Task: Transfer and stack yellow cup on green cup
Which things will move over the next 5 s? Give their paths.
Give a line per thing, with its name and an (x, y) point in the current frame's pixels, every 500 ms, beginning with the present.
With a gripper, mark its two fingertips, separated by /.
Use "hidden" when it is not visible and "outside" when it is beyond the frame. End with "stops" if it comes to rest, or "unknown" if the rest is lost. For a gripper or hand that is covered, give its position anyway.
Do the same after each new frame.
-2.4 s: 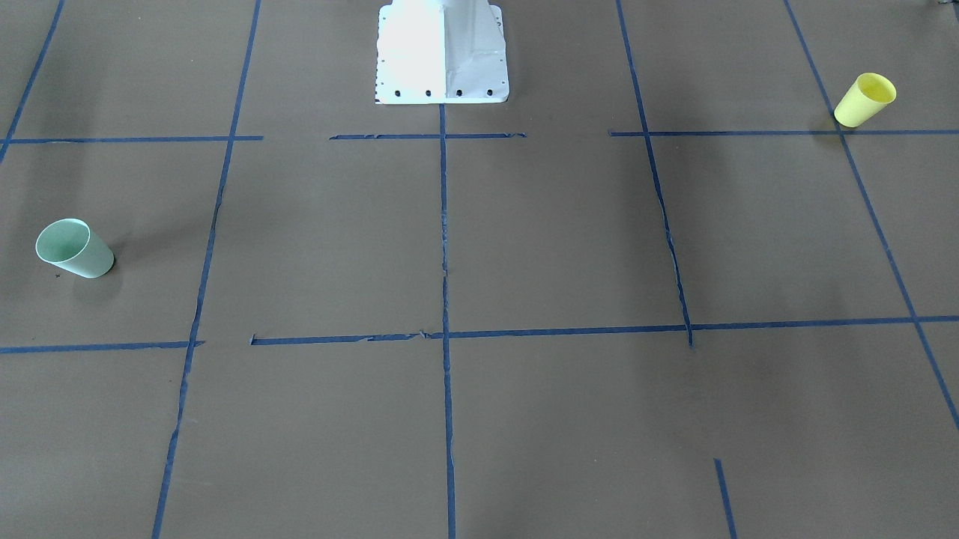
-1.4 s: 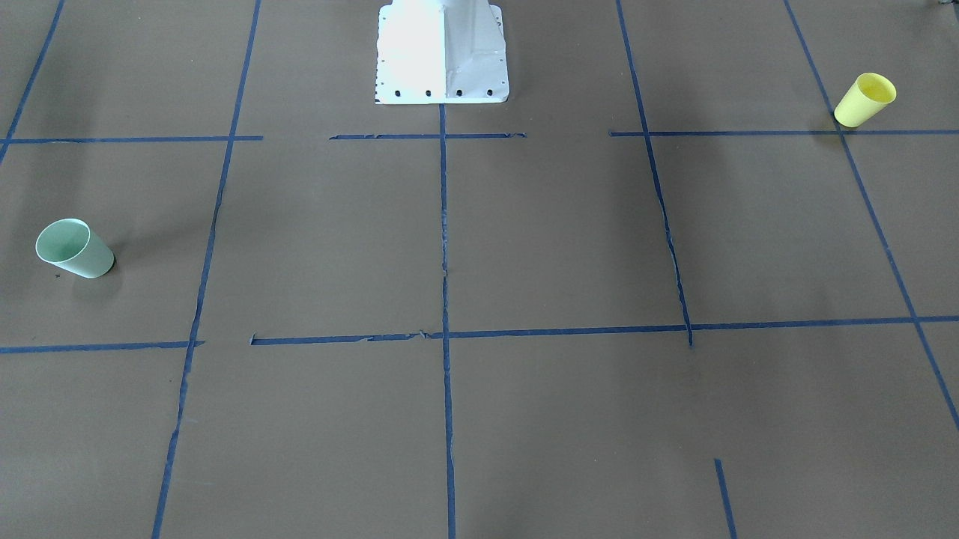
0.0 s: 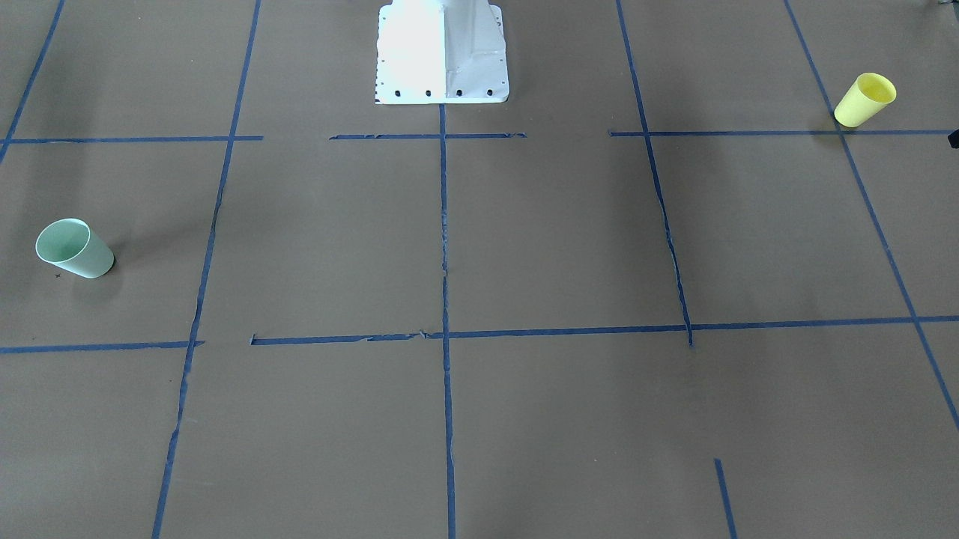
robot's left gripper: outside/(956, 142) outside/(952, 138) outside/(938, 150) (926, 159)/(889, 181) (891, 171)/(866, 208) (881, 161)/(874, 206) (879, 127)/(892, 168) (866, 97)/(889, 135) (848, 92)/(876, 126) stops

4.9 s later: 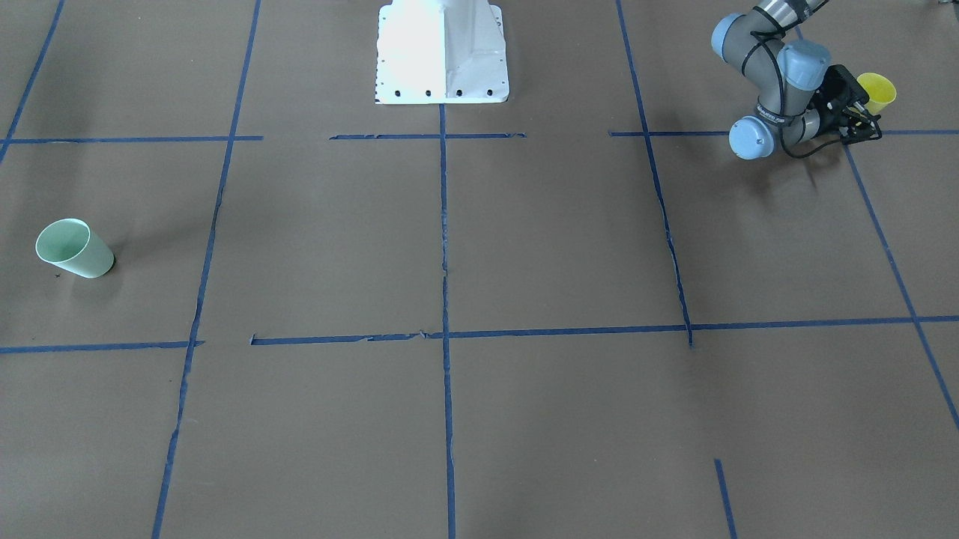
yellow cup: (865, 100) (882, 93) (899, 85) (917, 90) (939, 126) (920, 181) (898, 237) (830, 274) (725, 281) (622, 239) (544, 202)
robot's left gripper: (850, 88)/(878, 120) (859, 91)/(886, 122) (892, 81)/(912, 105) (946, 77)/outside (954, 119)/outside (954, 191)/(949, 224) (915, 254)/(898, 286) (857, 292)/(824, 317) (744, 306)/(698, 311) (606, 263)/(561, 250) (525, 222)/(487, 201)
robot's right gripper: outside outside outside outside outside outside outside outside (21, 185)/outside (92, 215)/(31, 225) (196, 219)/(132, 225)

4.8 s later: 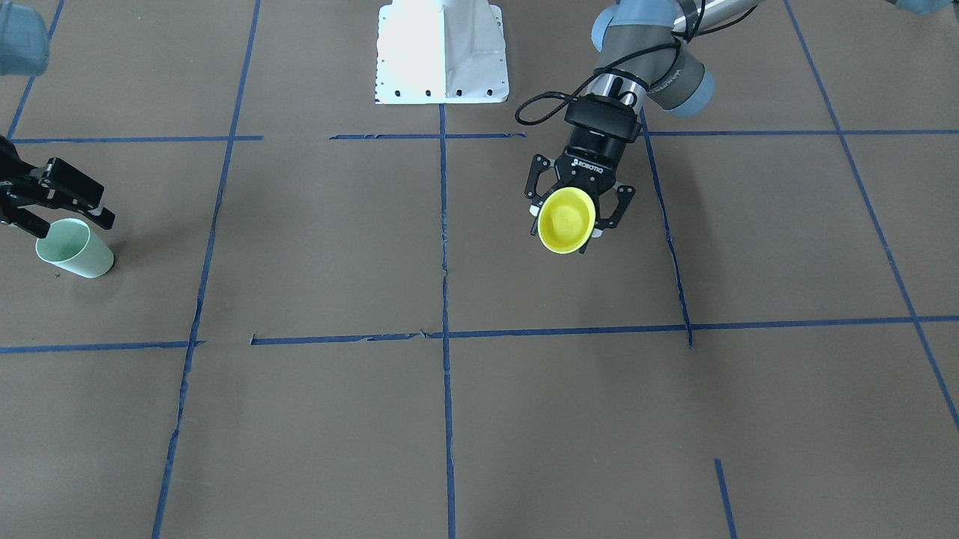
yellow cup: (568, 217) (517, 186) (467, 154) (460, 150) (456, 147) (452, 145) (451, 143) (450, 141) (449, 139) (447, 139) (432, 144)
robot's left gripper: (556, 240)/(515, 221) (494, 202)/(460, 180) (472, 191)/(442, 167) (468, 190)/(439, 167) (461, 186)/(432, 162) (460, 181)/(430, 157) (459, 179)/(429, 155) (458, 178)/(428, 155) (455, 176)/(426, 153) (456, 176)/(423, 150) (459, 174)/(417, 141)
robot's right gripper: (140, 221)/(77, 228) (256, 207)/(194, 212) (363, 168)/(303, 170) (422, 153)/(364, 155) (440, 144)/(382, 147) (444, 143)/(389, 148) (441, 146)/(398, 150) (439, 146)/(403, 149) (439, 143)/(407, 147) (425, 145)/(422, 146) (423, 146)/(421, 146)

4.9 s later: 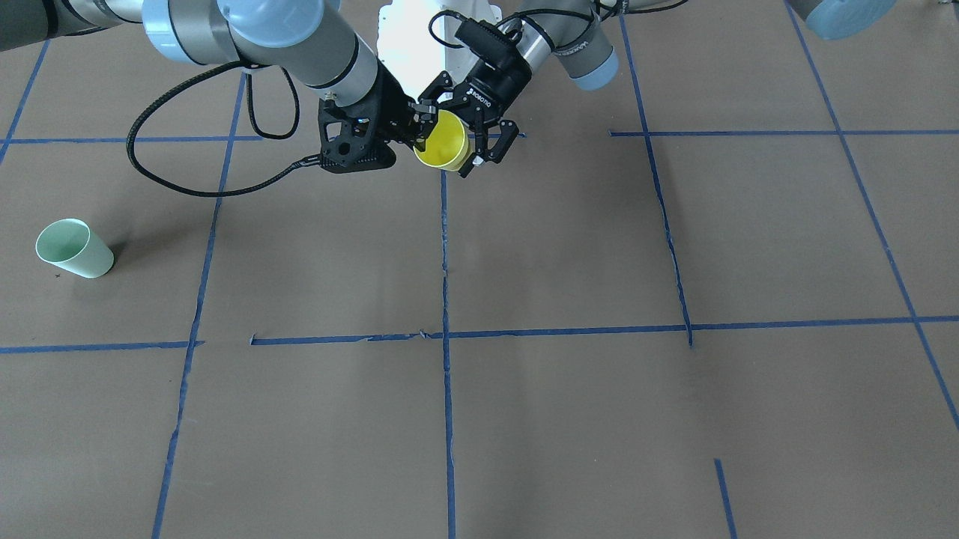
yellow cup: (445, 139) (346, 177) (248, 214) (163, 240) (111, 235) (60, 230) (46, 232) (60, 239) (67, 243) stops
robot's left gripper: (459, 174)/(418, 142) (458, 173)/(416, 140) (459, 174)/(417, 141) (459, 174)/(417, 141) (464, 175)/(421, 144) (466, 176)/(423, 144) (464, 175)/(421, 143) (464, 173)/(421, 142) (475, 182)/(427, 150) (510, 218)/(457, 193) (590, 275)/(533, 261)
robot's right gripper: (424, 146)/(421, 146) (395, 158)/(393, 159) (279, 209)/(277, 208) (107, 227)/(105, 226) (20, 213)/(19, 212) (11, 211)/(9, 210) (10, 214)/(8, 212) (25, 220)/(1, 207) (32, 207)/outside outside outside

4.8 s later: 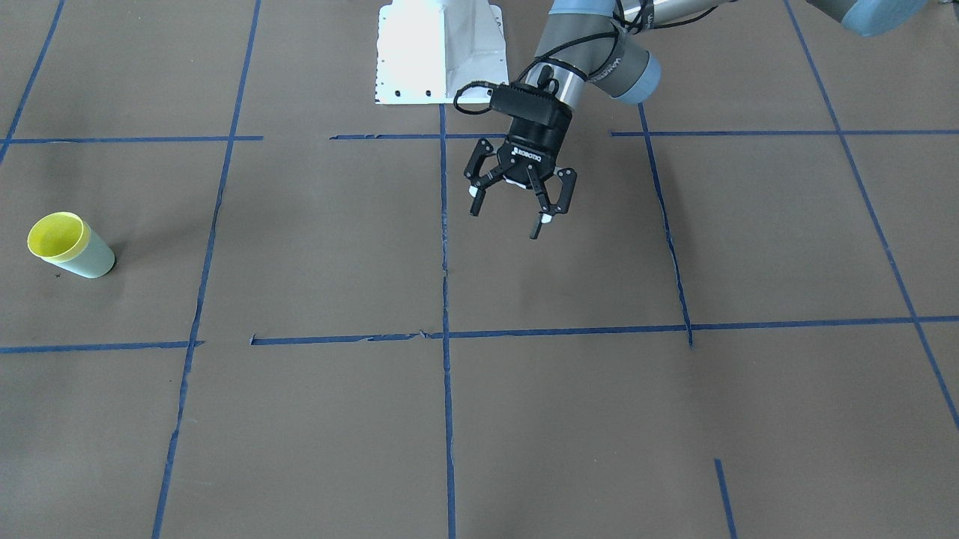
robot's left gripper: (548, 248)/(492, 230) (648, 300)/(587, 287) (791, 320)/(722, 311) (923, 295)/(848, 283) outside outside outside outside outside outside outside

